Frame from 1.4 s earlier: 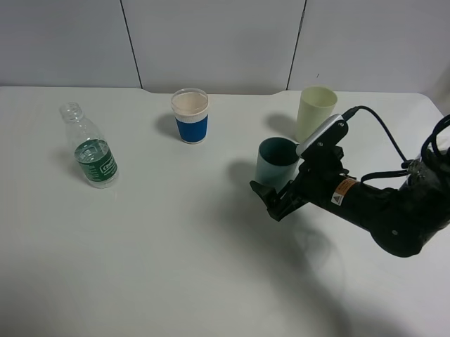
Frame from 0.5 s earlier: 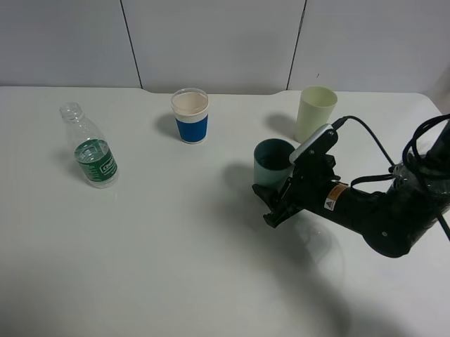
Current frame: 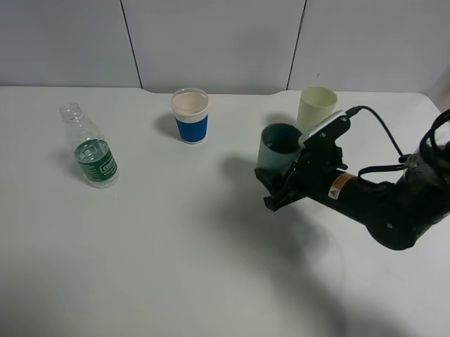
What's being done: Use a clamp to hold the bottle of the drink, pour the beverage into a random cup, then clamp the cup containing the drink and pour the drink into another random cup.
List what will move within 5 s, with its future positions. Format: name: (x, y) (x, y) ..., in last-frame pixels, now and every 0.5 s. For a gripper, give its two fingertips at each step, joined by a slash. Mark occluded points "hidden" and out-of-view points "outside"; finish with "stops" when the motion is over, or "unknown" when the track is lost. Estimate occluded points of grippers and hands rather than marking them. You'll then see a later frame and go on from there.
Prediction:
teal cup: (278, 153) (278, 120) (277, 88) (270, 58) (236, 50) (216, 52) (213, 49) (213, 44) (214, 40) (215, 36) (216, 33)
black robot gripper: (256, 171)/(288, 155) (257, 134)/(288, 121) (258, 96)/(287, 87) (252, 64)/(280, 56) (219, 60)/(247, 45) (201, 70)/(224, 45) (202, 72)/(220, 41) (205, 71)/(217, 37) (208, 69)/(215, 33) (211, 67)/(213, 30) (213, 65)/(212, 26)

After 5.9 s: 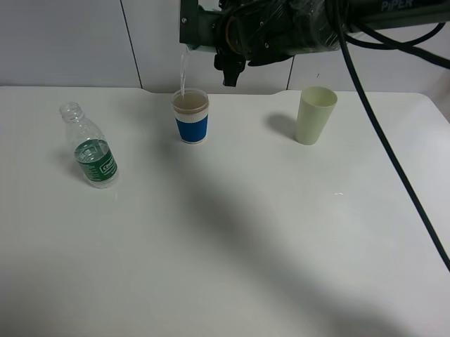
teal cup: (217, 29) (217, 27) (218, 25) (218, 24) (219, 24) (220, 24) (221, 24) (221, 24) (217, 22) (209, 13) (192, 7)
black robot gripper: (215, 61)/(211, 22) (216, 59)/(211, 21) (217, 57)/(210, 19) (219, 56)/(209, 18) (222, 56)/(208, 18) (227, 55)/(206, 19) (232, 55)/(204, 20) (232, 55)/(204, 21) (214, 50)/(212, 18) (189, 27)/(216, 9) (167, 8)/(199, 2)

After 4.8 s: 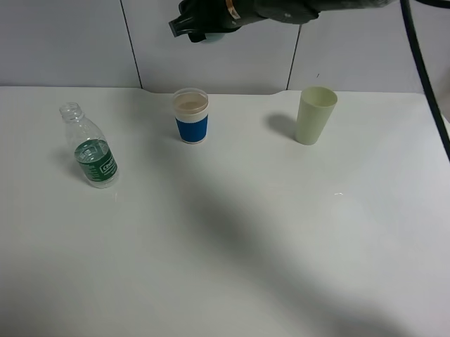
teal cup: (205, 6) (178, 9) (182, 39) (211, 95) (209, 130) (209, 155) (209, 163) stops
black robot gripper: (180, 8)/(211, 2) (153, 9)/(187, 2) (160, 45)/(195, 35) (182, 116)/(220, 99) (184, 148)/(219, 132) (188, 172)/(220, 157) (189, 182)/(223, 164) (187, 188)/(226, 164) (202, 176)/(240, 151) (252, 127)/(278, 108) (302, 78)/(316, 65)

